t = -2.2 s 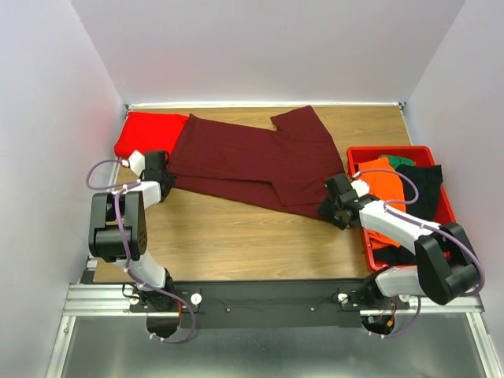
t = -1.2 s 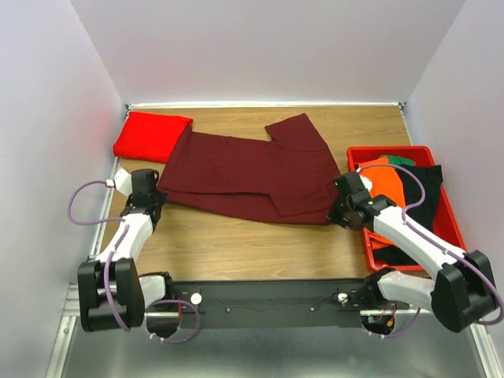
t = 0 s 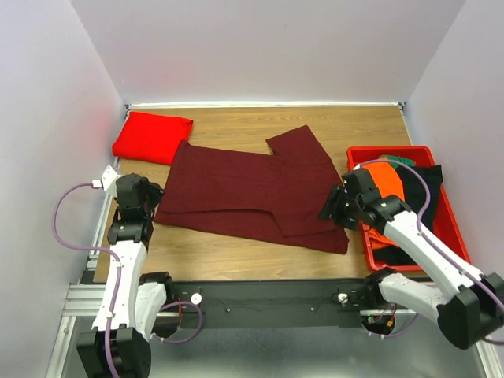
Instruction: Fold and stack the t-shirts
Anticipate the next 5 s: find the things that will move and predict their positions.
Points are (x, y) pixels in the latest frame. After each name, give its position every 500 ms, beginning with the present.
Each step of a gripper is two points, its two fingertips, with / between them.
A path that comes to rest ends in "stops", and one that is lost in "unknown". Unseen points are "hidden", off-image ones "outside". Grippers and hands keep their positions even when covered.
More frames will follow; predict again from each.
robot's left gripper: (149, 195)/(156, 184) (160, 203)/(168, 192) (162, 214)/(171, 201) (162, 207)/(172, 194) (166, 198)/(168, 196) (167, 190)/(167, 190) (168, 186)/(168, 185) (163, 185)/(171, 173) (175, 195)/(183, 185) (184, 203)/(192, 193) (184, 207)/(192, 198)
robot's right gripper: (319, 216)/(335, 222) (315, 212)/(330, 218) (314, 210)/(329, 215) (314, 209)/(329, 214) (314, 209)/(329, 214) (315, 210)/(330, 215) (316, 210)/(331, 215) (315, 211)/(331, 215) (316, 220)/(330, 223) (317, 228)/(330, 232) (319, 226)/(329, 230)

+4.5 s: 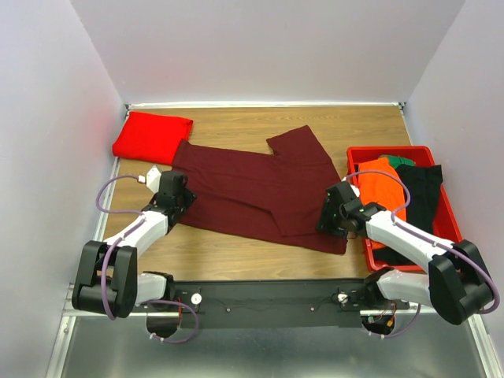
robot's right gripper: (317, 228)/(330, 232) (319, 226)/(329, 230) (321, 218)/(321, 218) (309, 192)/(309, 192) (312, 181)/(312, 181) (311, 175)/(325, 183) (307, 195)/(316, 198) (297, 214)/(303, 214) (291, 203)/(297, 203) (288, 194)/(288, 194) (281, 179)/(281, 179)

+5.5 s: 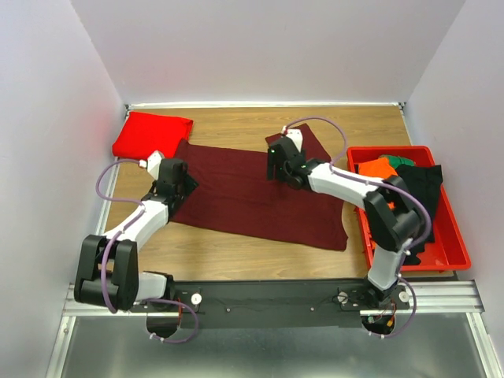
maroon t-shirt: (257, 191) (257, 192) (258, 195) (260, 200) (261, 202) (260, 202) (261, 205) (262, 208) stops
robot's left gripper: (183, 190)/(193, 179) (173, 191)/(181, 180) (173, 207)/(177, 200) (168, 218)/(175, 207) (138, 148)/(154, 132) (121, 123)/(142, 109) (122, 125)/(144, 112) (123, 130)/(147, 114) (136, 153)/(153, 136) (158, 175)/(169, 164) (162, 175)/(170, 168)
robot's right gripper: (271, 173)/(292, 173) (288, 210)/(309, 214) (290, 214)/(311, 221) (300, 218)/(321, 227) (231, 207)/(255, 204) (186, 229)/(208, 216) (184, 243)/(204, 228) (183, 254)/(203, 237) (213, 195)/(237, 185) (284, 130)/(305, 134) (285, 133)/(305, 137)

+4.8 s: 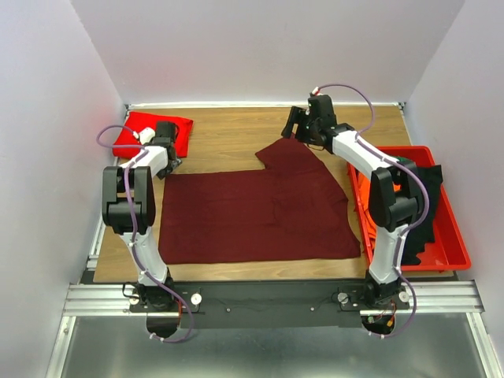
robot's left gripper: (161, 176)/(171, 167) (163, 175)/(169, 169) (165, 173)/(165, 173) (170, 172)/(170, 172) (169, 166)/(169, 166) (169, 160)/(169, 160) (168, 150)/(168, 150) (168, 156)/(168, 156) (167, 157)/(167, 157) (162, 161)/(162, 161) (162, 169)/(162, 169)
robot's right gripper: (283, 134)/(304, 138) (288, 135)/(308, 140) (291, 136)/(310, 138) (296, 139)/(302, 140) (300, 140)/(300, 140) (304, 134)/(304, 134) (308, 124)/(308, 124) (318, 129)/(318, 129) (328, 150)/(328, 150) (334, 159)/(334, 159) (336, 171)/(336, 171)

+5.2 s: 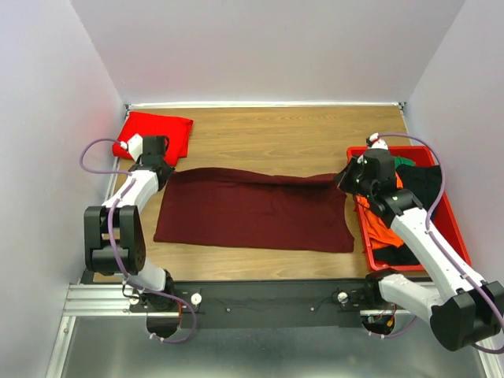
robot's left gripper: (162, 175)/(162, 175) (158, 180)/(158, 180) (159, 192)/(159, 192) (158, 194)/(158, 194) (158, 197)/(159, 196) (156, 191)/(167, 179) (181, 183)/(193, 174) (184, 167)/(197, 160) (180, 161)/(195, 157) stops
robot's right gripper: (336, 178)/(336, 178) (336, 187)/(336, 187) (336, 196)/(336, 196) (336, 200)/(336, 200) (333, 206)/(335, 206) (321, 201)/(334, 207) (299, 190)/(312, 192) (293, 188)/(306, 189) (293, 190)/(300, 190) (294, 190)/(294, 190) (285, 205)/(285, 205)

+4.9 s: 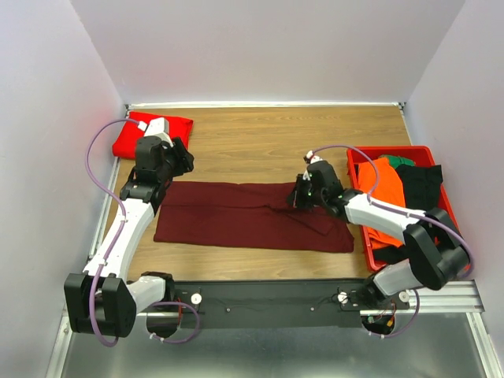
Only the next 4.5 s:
robot's left gripper: (178, 160)/(193, 156) (178, 160)/(193, 156) (178, 161)/(193, 156) (186, 180)/(200, 173) (188, 182)/(201, 175) (188, 181)/(201, 174) (188, 181)/(201, 174) (191, 182)/(204, 175) (212, 195)/(225, 189) (221, 206)/(231, 202)
robot's right gripper: (287, 201)/(287, 201) (276, 217)/(276, 217) (273, 218)/(280, 217) (285, 211)/(293, 211) (274, 227)/(281, 226) (276, 228)/(277, 228) (270, 223)/(270, 223) (269, 223)/(283, 221) (299, 213)/(315, 216) (301, 215)/(316, 219)

